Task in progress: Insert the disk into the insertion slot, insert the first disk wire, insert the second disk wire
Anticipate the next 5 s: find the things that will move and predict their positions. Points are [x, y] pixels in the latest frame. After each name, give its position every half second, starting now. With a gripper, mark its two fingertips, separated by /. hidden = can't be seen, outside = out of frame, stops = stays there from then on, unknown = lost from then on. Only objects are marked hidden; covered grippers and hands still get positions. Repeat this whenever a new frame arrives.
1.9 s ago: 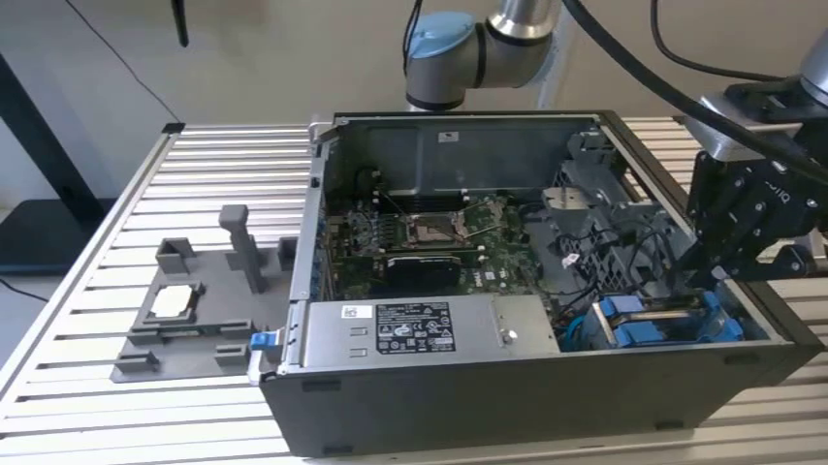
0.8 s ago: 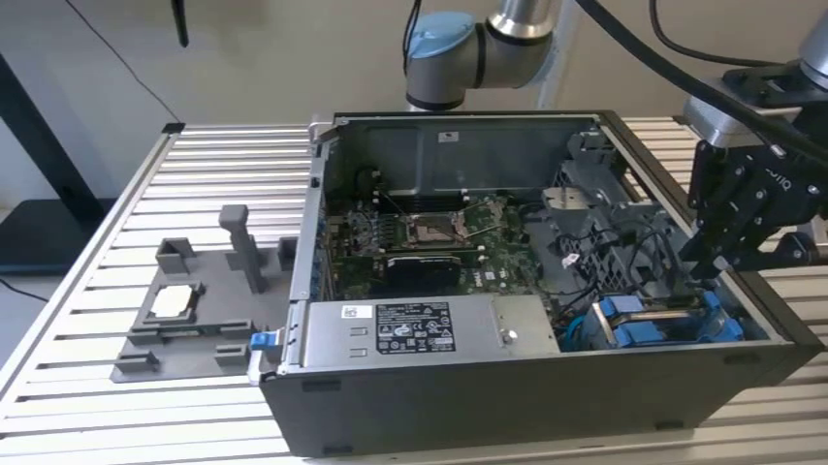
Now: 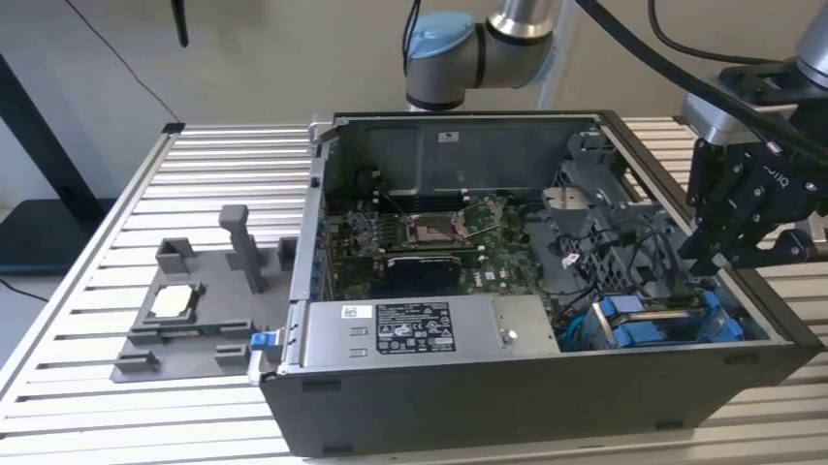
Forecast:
gripper: [687, 255]/[698, 270] [685, 252]/[695, 267] [680, 246]/[690, 260] [676, 239]/[685, 253] [674, 232]/[683, 246] [672, 226]/[681, 240] [666, 225]/[675, 239] [657, 225]/[666, 239] [646, 225]/[655, 239] [634, 224]/[642, 238] [622, 223]/[630, 238]

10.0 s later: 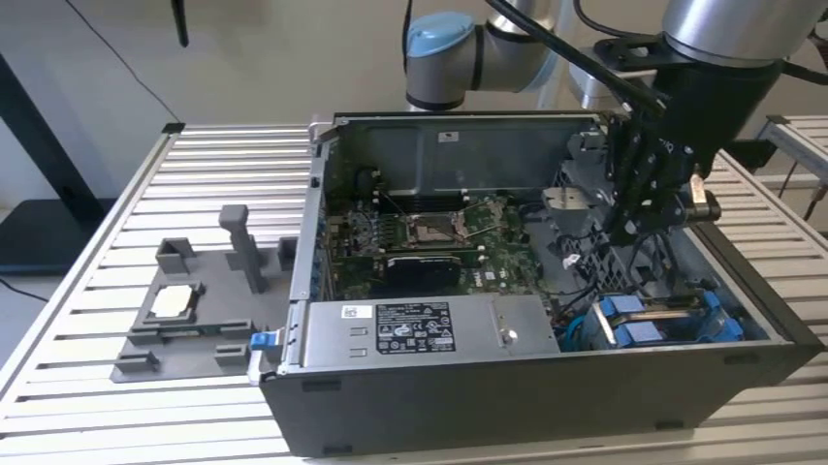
black disk cable with white tag: [585, 253] [586, 253] [587, 254] [588, 254] [589, 254] [592, 256] [596, 257] [598, 258] [601, 258] stops
gripper: [613, 230]/[619, 240] [613, 232]/[620, 242] [615, 235]/[618, 239] [616, 237]/[619, 241] [619, 240]/[622, 244] [624, 244]/[627, 248] [629, 249]/[632, 253] [635, 254]/[638, 259] [642, 260]/[645, 264] [649, 265]/[652, 270] [655, 270]/[658, 274]

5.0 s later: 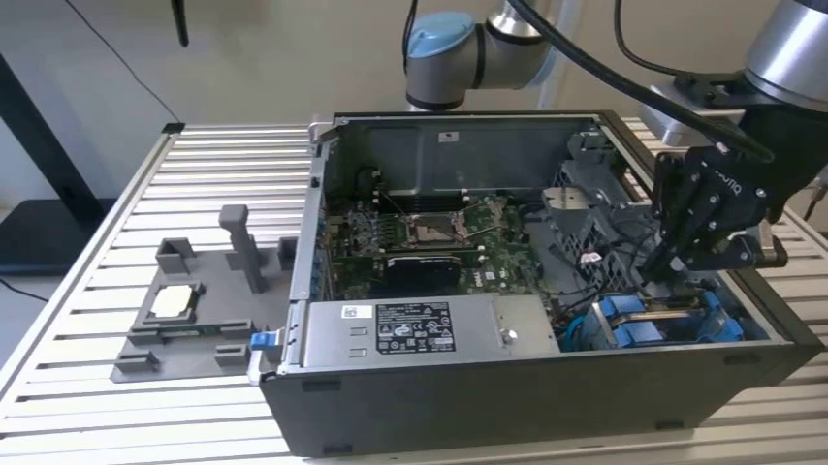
gripper: [655, 270]/[658, 274] [655, 274]/[658, 279] [655, 276]/[657, 281] [655, 277]/[658, 282] [656, 279]/[659, 284] [656, 281]/[659, 286] [656, 283]/[659, 288] stops

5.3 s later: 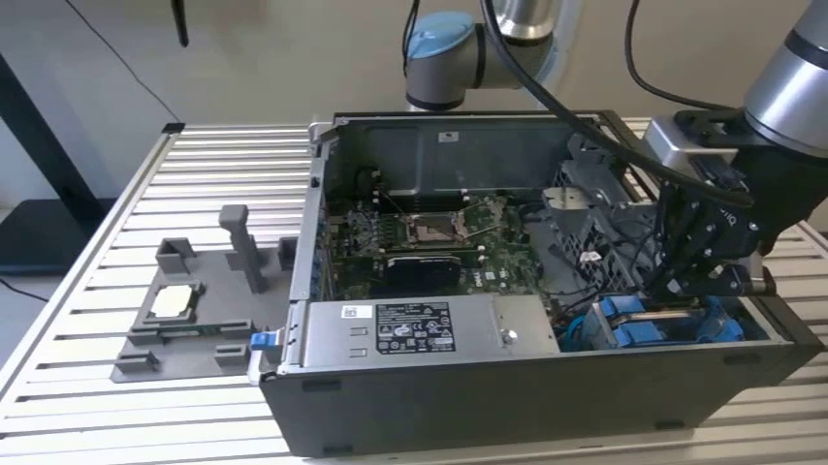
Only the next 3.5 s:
gripper: [654, 289]/[656, 294] [653, 290]/[656, 295] [653, 290]/[656, 295] [653, 284]/[659, 296] [659, 273]/[666, 285] [666, 263]/[673, 275] [670, 258]/[677, 270] [671, 257]/[678, 269]

